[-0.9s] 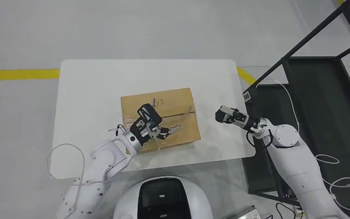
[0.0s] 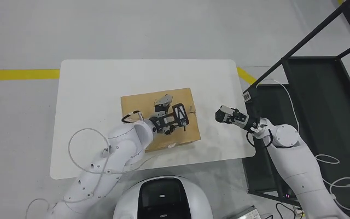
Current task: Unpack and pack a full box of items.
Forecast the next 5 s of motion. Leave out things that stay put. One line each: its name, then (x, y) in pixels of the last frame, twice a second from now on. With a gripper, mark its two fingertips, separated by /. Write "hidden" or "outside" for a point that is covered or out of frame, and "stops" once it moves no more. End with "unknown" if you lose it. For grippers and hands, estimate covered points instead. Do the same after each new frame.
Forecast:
brown cardboard box: (160, 119) (162, 119) (163, 119) (164, 119) (164, 119) (165, 119) (167, 119) stops
clear tape strip: (161, 118) (162, 117) (162, 116) (163, 111) (163, 100) (166, 104) (168, 111) (169, 113) stops
robot's left gripper: (169, 97)/(180, 128) (179, 112)/(181, 122) (182, 112)/(182, 113) (176, 101)/(176, 102) (167, 89)/(167, 89) (181, 98)/(181, 98) (185, 107)/(185, 107) (188, 110)/(188, 110) (187, 110)/(188, 111) (186, 101)/(199, 130) (172, 102)/(192, 134)
robot's right gripper: (222, 107)/(215, 113) (222, 107)/(215, 113) (222, 107)/(215, 113) (222, 107)/(215, 113) (222, 107)/(215, 113) (222, 107)/(215, 113) (222, 107)/(215, 113) (222, 107)/(215, 113) (239, 101)/(228, 107) (235, 101)/(225, 107) (227, 102)/(219, 109)

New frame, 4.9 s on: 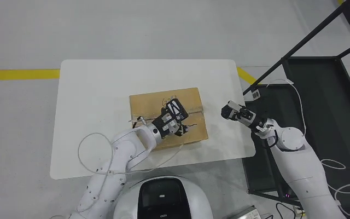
robot's left gripper: (176, 98)/(197, 128) (138, 110)/(160, 144) (93, 104)/(119, 131) (92, 102)/(113, 129) (68, 100)/(91, 126) (72, 104)/(95, 128) (74, 105)/(99, 129) (80, 105)/(106, 128) (83, 103)/(109, 127) (90, 103)/(114, 127) (98, 103)/(122, 128)
robot's right gripper: (230, 102)/(221, 108) (208, 108)/(203, 116) (177, 118)/(180, 122) (165, 117)/(170, 122) (146, 118)/(153, 127) (124, 115)/(136, 123) (131, 110)/(143, 119) (151, 104)/(160, 116) (179, 95)/(186, 108) (199, 95)/(202, 109) (187, 99)/(190, 111)

